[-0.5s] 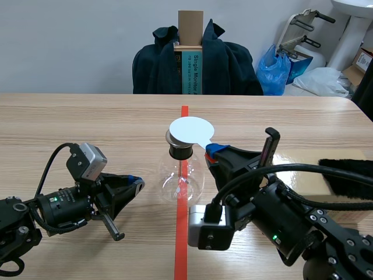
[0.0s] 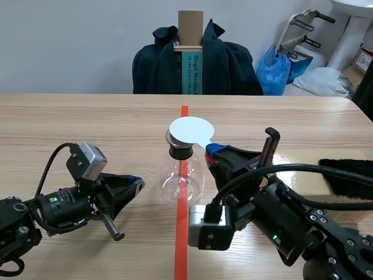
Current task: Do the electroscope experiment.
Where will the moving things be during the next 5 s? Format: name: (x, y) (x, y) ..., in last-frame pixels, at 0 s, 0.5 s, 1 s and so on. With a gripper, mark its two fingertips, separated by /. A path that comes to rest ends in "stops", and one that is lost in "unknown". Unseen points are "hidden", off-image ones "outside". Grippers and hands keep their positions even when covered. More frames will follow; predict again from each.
white round paddle with red-taped handle: (194, 134) (210, 129) (226, 123) (228, 122) (207, 127) (200, 128) (228, 121) (226, 121) (193, 131) (195, 130) (246, 102)
robot's right gripper: (209, 151)/(209, 150) (210, 150)/(211, 149) (237, 137)/(238, 136) (239, 137)/(239, 136) (210, 146)/(210, 145) (212, 145)/(212, 144) (244, 135)/(244, 135) (235, 138)/(235, 137) (208, 148)/(208, 147) (210, 147)/(210, 146) (240, 137)/(240, 136)

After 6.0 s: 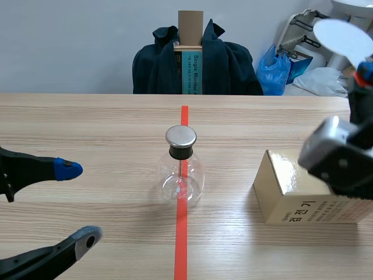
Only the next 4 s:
white round paddle with red-taped handle: (346, 45) (332, 128) (316, 163) (302, 168) (302, 176) (304, 180) stops
robot's left gripper: (77, 173)/(94, 224) (57, 178)/(82, 236) stops
robot's right gripper: (368, 68)/(369, 67) (355, 190)/(356, 189) (319, 175)/(320, 175) (312, 189)/(336, 162) (315, 210)/(344, 175) (356, 263)/outside (323, 123)/outside (284, 111)/(329, 69) (287, 121)/(336, 88)

